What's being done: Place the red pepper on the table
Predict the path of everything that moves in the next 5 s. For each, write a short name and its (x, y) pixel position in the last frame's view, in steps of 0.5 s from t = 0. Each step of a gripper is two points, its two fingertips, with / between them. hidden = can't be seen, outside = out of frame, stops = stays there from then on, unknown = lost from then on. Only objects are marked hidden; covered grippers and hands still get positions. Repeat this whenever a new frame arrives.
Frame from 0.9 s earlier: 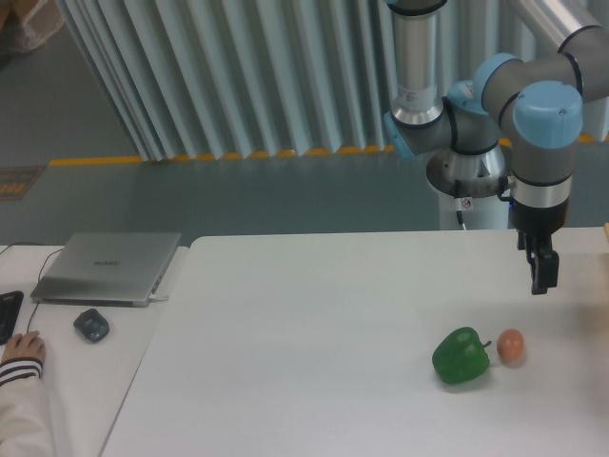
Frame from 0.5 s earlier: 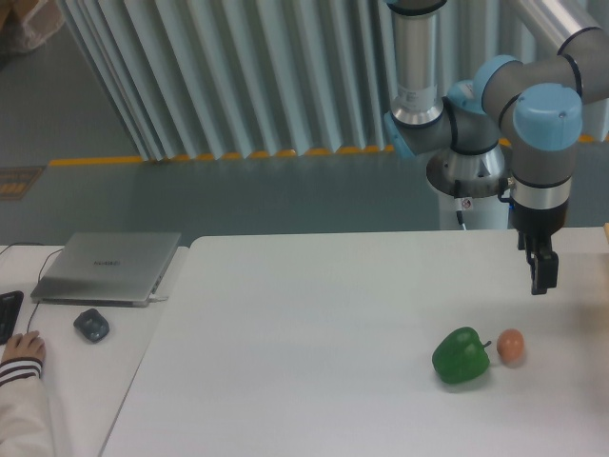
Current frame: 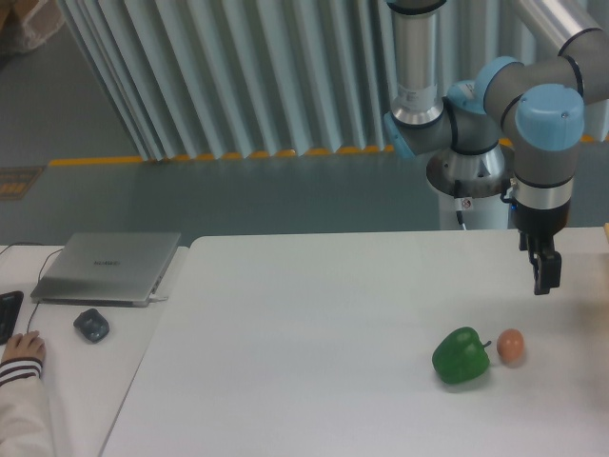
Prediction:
gripper: (540, 292)/(525, 252) (533, 295)/(518, 255) (553, 297)/(541, 258) (592, 288)/(591, 248) outside outside outside outside outside outside outside

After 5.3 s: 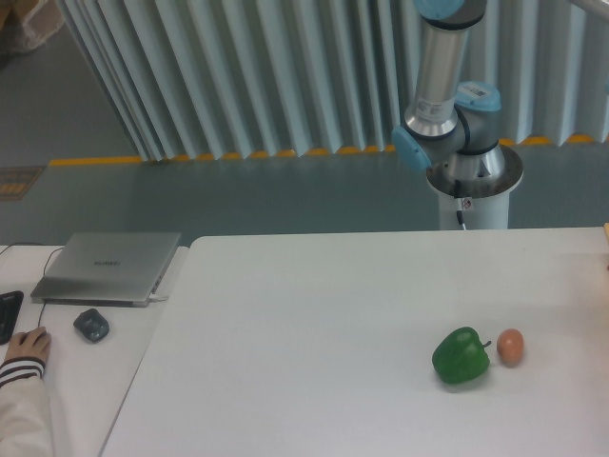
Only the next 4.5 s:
red bell pepper: hidden (588, 279) (549, 328) (531, 360) (521, 369) (521, 369) (523, 378) (525, 394) (524, 400) (524, 401)
gripper: outside (604, 276)/(601, 266) (561, 319)/(555, 309) (543, 354)/(536, 344) (534, 366)/(527, 354) (537, 366)/(528, 351) (537, 368)/(525, 348) (538, 370)/(522, 341) (537, 371)/(517, 334) (549, 359)/(525, 318)

